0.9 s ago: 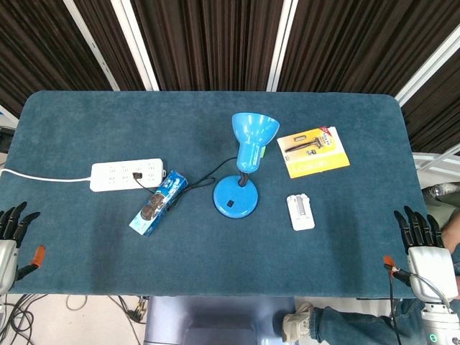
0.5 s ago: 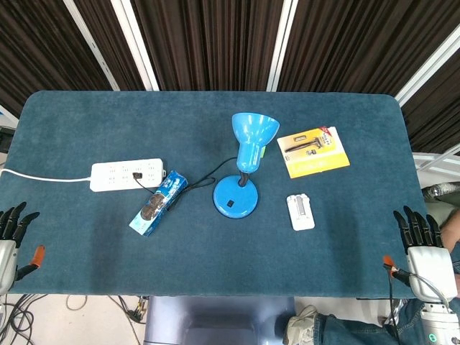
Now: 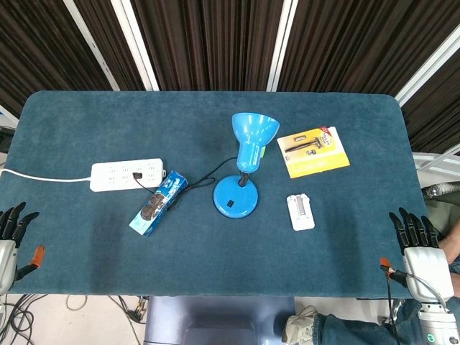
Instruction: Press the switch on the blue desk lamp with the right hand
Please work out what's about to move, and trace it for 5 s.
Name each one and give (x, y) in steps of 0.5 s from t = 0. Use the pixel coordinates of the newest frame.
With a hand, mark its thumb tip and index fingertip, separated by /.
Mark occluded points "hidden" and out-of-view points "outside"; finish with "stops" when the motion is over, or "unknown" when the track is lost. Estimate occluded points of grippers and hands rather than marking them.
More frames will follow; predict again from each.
right robot hand: (382, 259)/(390, 213) (368, 261)/(373, 214) (324, 241)/(312, 209) (274, 234)/(258, 209) (252, 229)/(238, 203) (245, 227)/(232, 202) (245, 228)/(232, 203) (243, 229)/(231, 204) (240, 231)/(229, 204) (240, 231)/(229, 205) (243, 230)/(232, 201)

